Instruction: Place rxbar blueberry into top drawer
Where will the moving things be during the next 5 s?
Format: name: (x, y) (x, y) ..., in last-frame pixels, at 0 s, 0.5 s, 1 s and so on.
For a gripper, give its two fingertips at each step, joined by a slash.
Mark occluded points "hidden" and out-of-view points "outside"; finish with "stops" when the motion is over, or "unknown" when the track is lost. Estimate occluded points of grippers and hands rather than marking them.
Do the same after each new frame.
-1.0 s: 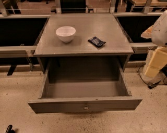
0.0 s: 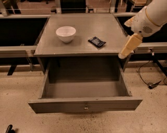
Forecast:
dark blue rxbar snack bar: (97, 42) (97, 42) (97, 42) (97, 42) (97, 42) (97, 42) (96, 42) (96, 42) (95, 41) (88, 51) (84, 60)
robot gripper: (121, 56)/(125, 24) (104, 47)/(115, 21) (94, 41)/(110, 22) (92, 43)/(108, 27) (91, 45)/(106, 31) (91, 45)/(103, 37) (93, 44)/(99, 39) (95, 44)/(98, 39) (95, 44)/(97, 39) (89, 55)/(90, 47) (85, 65)/(86, 55)

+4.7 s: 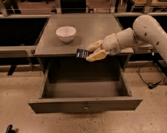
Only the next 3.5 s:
dark blue rxbar snack bar: (86, 54) (83, 63) (81, 71) (81, 80) (82, 85) (82, 87) (82, 87) (82, 89)
robot gripper: (87, 59)/(88, 50) (85, 67)/(85, 58) (82, 76)/(82, 66) (82, 84)/(81, 75) (82, 89)/(82, 81) (82, 90)/(82, 82) (82, 90)/(82, 83) (85, 95)/(86, 76)

